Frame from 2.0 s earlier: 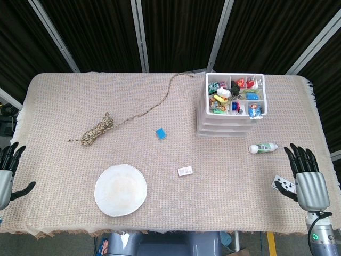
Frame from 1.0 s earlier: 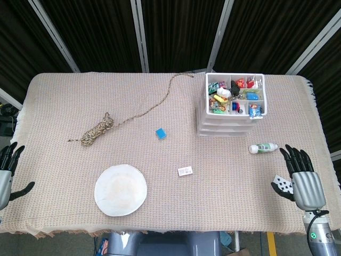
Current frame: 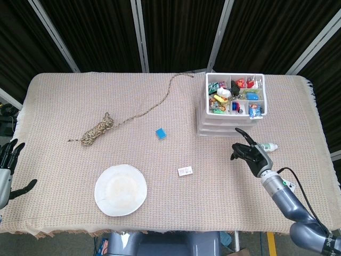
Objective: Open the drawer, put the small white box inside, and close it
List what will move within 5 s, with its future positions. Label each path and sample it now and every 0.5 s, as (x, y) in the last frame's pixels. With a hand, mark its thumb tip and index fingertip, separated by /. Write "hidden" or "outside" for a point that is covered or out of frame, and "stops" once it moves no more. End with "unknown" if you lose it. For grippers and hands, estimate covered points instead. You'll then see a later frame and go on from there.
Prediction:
white plastic drawer cabinet: (231, 105) (231, 105) (231, 105) (231, 105) (231, 105) (230, 105) (228, 107) (223, 109) stops
clear plastic drawer: (231, 107) (231, 107) (231, 107) (231, 107) (231, 107) (230, 108) (228, 110) (223, 113) (226, 113) stops
left robot hand: (36, 180)/(25, 143) (36, 179)/(23, 142) (36, 179)/(24, 142) (37, 179)/(26, 142) (39, 180)/(28, 143) (40, 180)/(29, 143) stops
right robot hand: (231, 159)/(235, 129) (224, 154)/(229, 126) (223, 149)/(228, 123) (222, 146)/(225, 123) (222, 145)/(224, 123) (219, 146)/(221, 124) (216, 151)/(218, 129) (212, 159)/(213, 137) (215, 161)/(216, 137) (222, 163)/(223, 137) (230, 166)/(231, 140)

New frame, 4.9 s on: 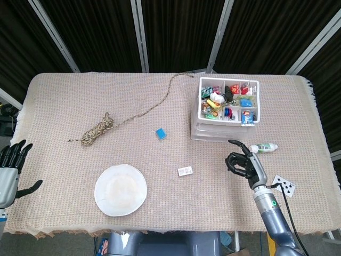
clear plastic drawer: (226, 113) (226, 113) (226, 113) (226, 118) (226, 122) (225, 130) stops
left robot hand: (42, 181)/(32, 144) (40, 180)/(29, 142) (38, 179)/(27, 141) (39, 180)/(28, 142) (39, 179)/(28, 142) (40, 180)/(29, 142) (40, 180)/(28, 142) (38, 179)/(26, 141) (34, 178)/(20, 140) stops
right robot hand: (228, 169)/(229, 141) (235, 156)/(240, 134) (242, 146)/(249, 126) (237, 148)/(240, 133) (236, 151)/(239, 138) (237, 159)/(239, 145) (236, 165)/(244, 140) (222, 178)/(228, 146) (211, 186)/(212, 158) (203, 184)/(201, 161) (196, 180)/(196, 162)

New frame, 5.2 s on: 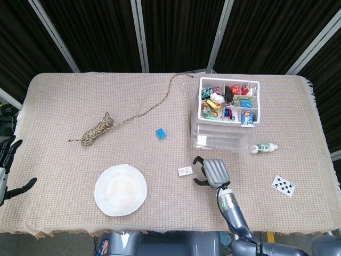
small white box: (185, 171) (185, 171) (185, 171) (185, 171) (188, 170) (200, 159) (217, 143) (233, 130) (227, 139) (225, 141) (225, 141)
right robot hand: (194, 179)/(193, 163) (191, 179)/(190, 162) (188, 179)/(186, 163) (187, 178)/(187, 165) (189, 175)/(190, 165) (201, 164)/(203, 153) (217, 149)/(221, 137) (234, 136)/(238, 123) (236, 137)/(241, 119) (231, 153)/(234, 139) (222, 170)/(225, 166)

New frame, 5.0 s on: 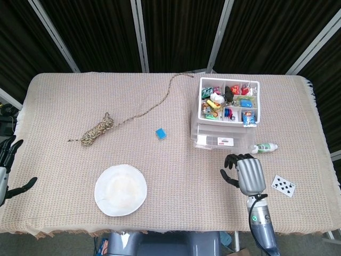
clear plastic drawer: (225, 132) (225, 132) (225, 132) (225, 132) (225, 132) (225, 131) (225, 130) (226, 121) (226, 113) stops
small white box: (225, 141) (225, 141) (225, 141) (225, 141) (225, 141) (225, 141) (225, 140) (226, 134) hidden hidden hidden
right robot hand: (222, 170)/(225, 166) (220, 179)/(221, 169) (222, 186)/(222, 162) (230, 184)/(228, 156) (238, 182)/(231, 155) (238, 181)/(228, 155) (234, 179)/(222, 153) (232, 169)/(220, 144) (234, 160)/(224, 134) (234, 161)/(224, 136) (237, 176)/(233, 147)

